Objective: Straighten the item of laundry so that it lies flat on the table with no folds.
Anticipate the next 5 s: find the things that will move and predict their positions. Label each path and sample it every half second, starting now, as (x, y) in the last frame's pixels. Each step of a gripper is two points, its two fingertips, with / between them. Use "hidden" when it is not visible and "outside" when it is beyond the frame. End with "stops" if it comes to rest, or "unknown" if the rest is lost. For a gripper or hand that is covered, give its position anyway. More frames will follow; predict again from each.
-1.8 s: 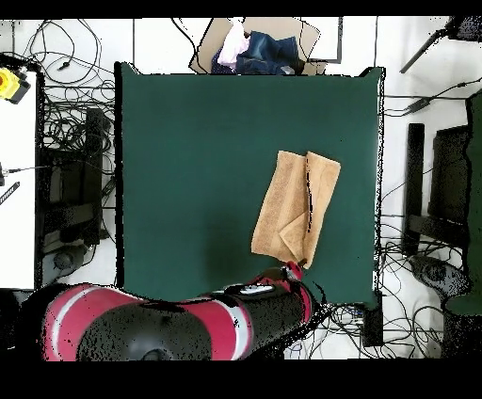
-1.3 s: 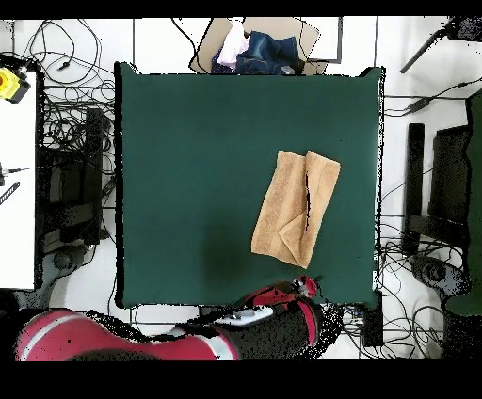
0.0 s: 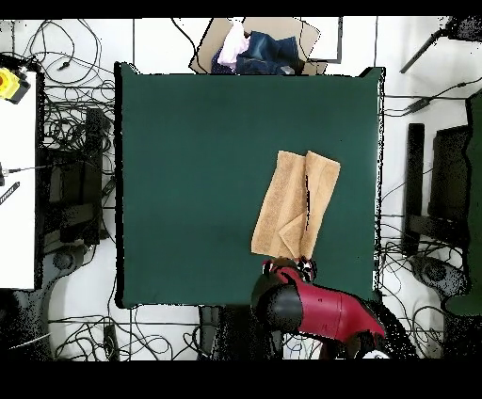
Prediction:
gripper: (286, 259)/(300, 257) (256, 245)/(270, 242) (240, 234)/(253, 231) (232, 231)/(244, 228) (232, 231)/(244, 228) (232, 231)/(244, 227) (238, 235)/(250, 231) (242, 237)/(254, 234) (245, 240)/(257, 236) stops

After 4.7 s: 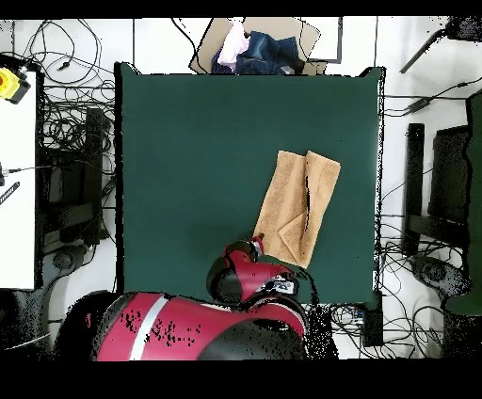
gripper: (247, 240)/(258, 236) (247, 239)/(252, 238) (250, 238)/(250, 238) (250, 239)/(250, 239) (250, 238)/(253, 237) (250, 239)/(260, 234) (250, 239)/(260, 234) (250, 238)/(260, 234) (252, 237)/(262, 234) (255, 236)/(264, 233) (261, 234)/(270, 231)

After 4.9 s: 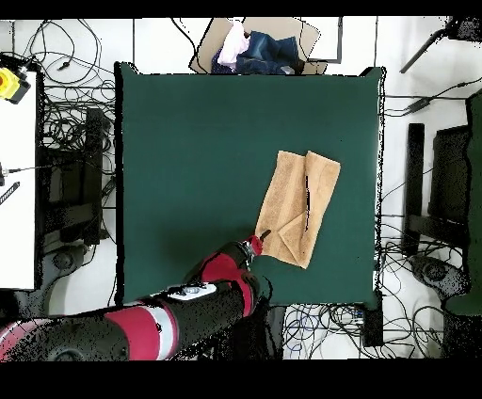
tan towel: (296, 208) (299, 207) (308, 205) (317, 204) (319, 204) (319, 204) (318, 204) (315, 205) (311, 206) (308, 206) (303, 206)
gripper: (259, 235)/(268, 231) (272, 231)/(280, 228) (303, 226)/(303, 226) (316, 226)/(316, 226) (317, 227)/(317, 227) (317, 227)/(317, 227) (314, 228)/(314, 228) (306, 229)/(306, 229) (299, 229)/(299, 229) (294, 228)/(294, 228) (282, 226)/(282, 226)

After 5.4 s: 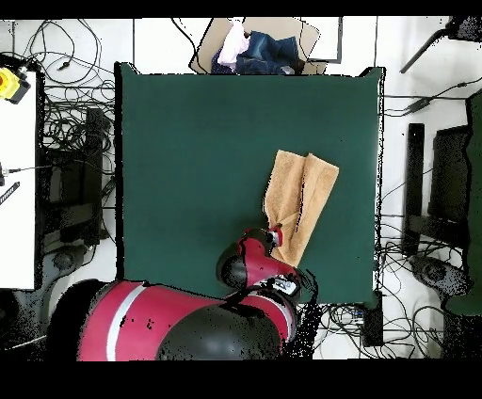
tan towel: (295, 206) (288, 206) (285, 206) (272, 207) (249, 211) (241, 213) (240, 213) stops
gripper: (274, 225)/(274, 225) (267, 224)/(267, 224) (266, 224)/(266, 224) (253, 226)/(253, 226) (229, 230)/(229, 230) (222, 234)/(228, 232) (220, 234)/(230, 233) (217, 238)/(227, 236) (190, 248)/(202, 247) (163, 246)/(177, 245) (205, 258)/(218, 257)

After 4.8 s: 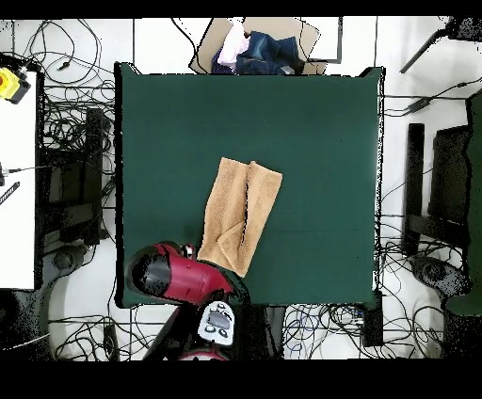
gripper: (174, 248)/(187, 247) (229, 266)/(242, 265) (260, 275)/(271, 274) (265, 268)/(276, 266) (265, 268)/(276, 266) (266, 265)/(278, 264) (269, 265)/(283, 265) (263, 252)/(277, 252) (245, 245)/(258, 245) (227, 243)/(241, 242) (219, 243)/(231, 240)

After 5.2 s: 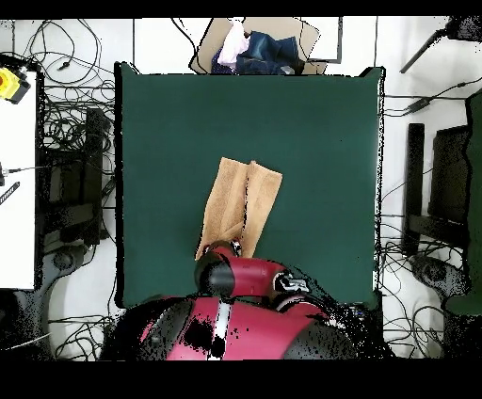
tan towel: (237, 215) (237, 215) (236, 215) (236, 215) (237, 215) (248, 222) (262, 228) (269, 230) stops
gripper: (219, 243)/(231, 240) (220, 243)/(229, 240) (224, 241)/(225, 241) (224, 241)/(225, 241) (224, 242)/(225, 241) (245, 251)/(246, 250) (273, 259)/(274, 259) (276, 260)/(283, 259) (276, 260)/(288, 258) stops

